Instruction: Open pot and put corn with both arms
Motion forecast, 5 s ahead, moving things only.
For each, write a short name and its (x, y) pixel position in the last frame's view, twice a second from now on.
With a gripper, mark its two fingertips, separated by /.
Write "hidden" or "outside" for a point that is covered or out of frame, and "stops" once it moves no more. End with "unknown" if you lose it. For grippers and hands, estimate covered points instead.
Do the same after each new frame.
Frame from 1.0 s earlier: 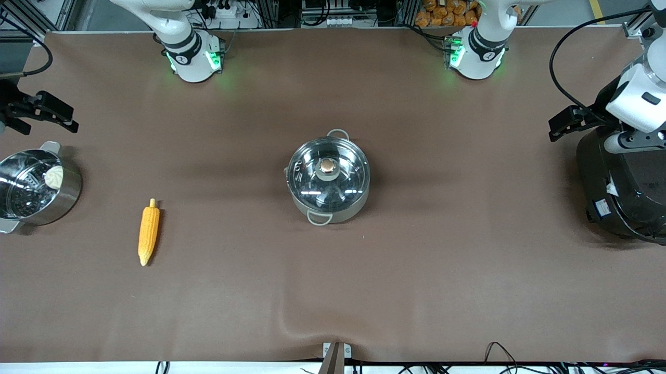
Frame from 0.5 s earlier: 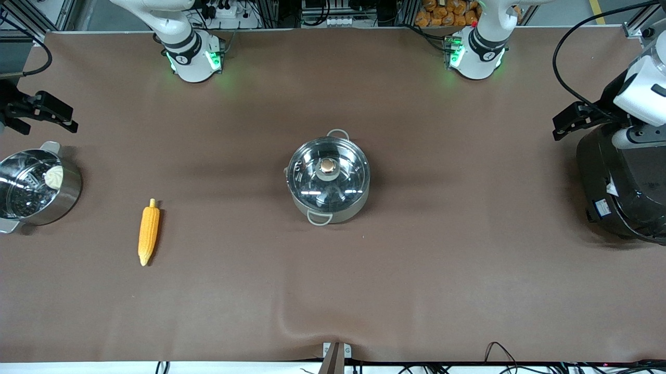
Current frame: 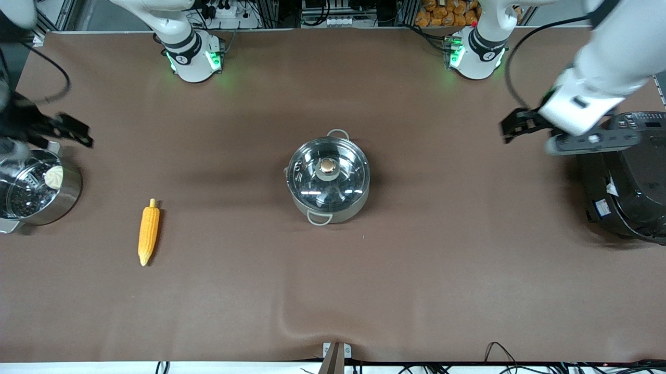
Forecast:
yellow corn cob: (149, 232) (149, 232) (149, 232) (149, 232) (149, 232) (151, 232) (151, 229) (151, 226) (162, 220) (180, 211) (234, 199)
glass pot lid with knob: (328, 173) (328, 173) (328, 173) (328, 173) (328, 173) (328, 173) (328, 173) (328, 173) (342, 173) (371, 171) (410, 182)
robot's left gripper: (507, 141)/(550, 137) (394, 157)/(430, 146) (341, 173)/(367, 154) (321, 173)/(345, 155) (318, 179)/(340, 162) (316, 175)/(335, 161) (318, 175)/(335, 163) (320, 174)/(333, 165) (322, 173)/(335, 164) (361, 168)/(376, 158) (429, 181)/(444, 171)
robot's right gripper: (50, 146)/(91, 144) (102, 190)/(133, 189) (125, 207)/(152, 208) (139, 218)/(164, 218) (138, 226)/(161, 226) (151, 227)/(163, 226) (146, 223)/(157, 221) (149, 219)/(160, 218) (154, 216)/(165, 213) (175, 206)/(187, 202) (228, 184)/(239, 178)

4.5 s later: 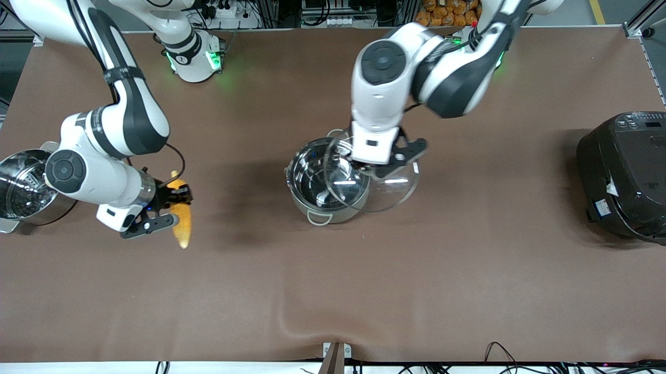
yellow corn cob: (180, 211) (235, 199) (290, 186) (325, 181) (329, 178) stops
glass pot lid with knob: (371, 171) (411, 183) (451, 194) (471, 201) (466, 201) stops
robot's left gripper: (362, 168)/(377, 158) (430, 182)/(445, 171) (464, 201)/(476, 192) (469, 201)/(480, 193) (463, 202)/(474, 194) (475, 210)/(498, 193) (520, 186)/(553, 170) (536, 164)/(576, 154) (545, 151)/(587, 144) stops
robot's right gripper: (176, 206)/(188, 202) (230, 184)/(241, 177) (299, 175)/(308, 167) (314, 184)/(322, 176) (320, 180)/(326, 172) (317, 179)/(324, 171) (312, 182)/(329, 166) (298, 186)/(322, 168) (225, 198)/(259, 183) (158, 195)/(195, 186) (65, 154)/(105, 152)

